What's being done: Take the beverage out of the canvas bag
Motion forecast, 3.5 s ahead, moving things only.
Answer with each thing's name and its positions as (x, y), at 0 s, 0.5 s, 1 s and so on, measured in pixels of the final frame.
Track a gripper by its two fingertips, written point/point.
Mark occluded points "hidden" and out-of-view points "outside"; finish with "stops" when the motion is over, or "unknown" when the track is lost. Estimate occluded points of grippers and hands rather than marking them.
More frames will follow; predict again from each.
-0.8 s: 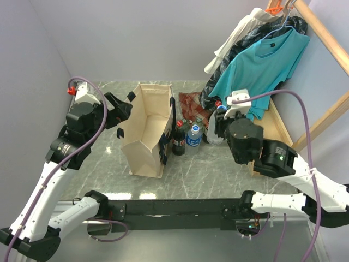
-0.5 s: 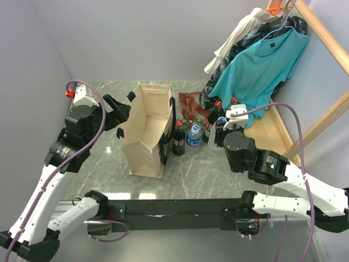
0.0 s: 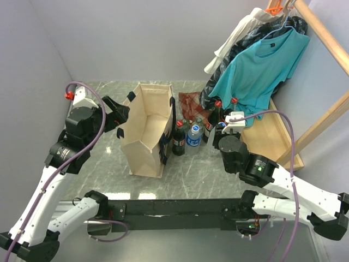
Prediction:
clear water bottle with blue cap: (215, 139) (211, 140) stops
robot's left gripper: (111, 115)/(128, 107) (106, 115)/(123, 107) (103, 118)/(120, 109) (101, 120)/(119, 110) (101, 122)/(118, 112) (93, 125)/(112, 115) (90, 124)/(111, 118) (94, 121)/(115, 118)
robot's right gripper: (217, 128)/(224, 128) (209, 129)/(216, 129) (207, 131)/(214, 131) (207, 132)/(214, 132) (207, 126)/(222, 128) (217, 120)/(237, 124) (228, 126)/(249, 130) (230, 130)/(251, 134)

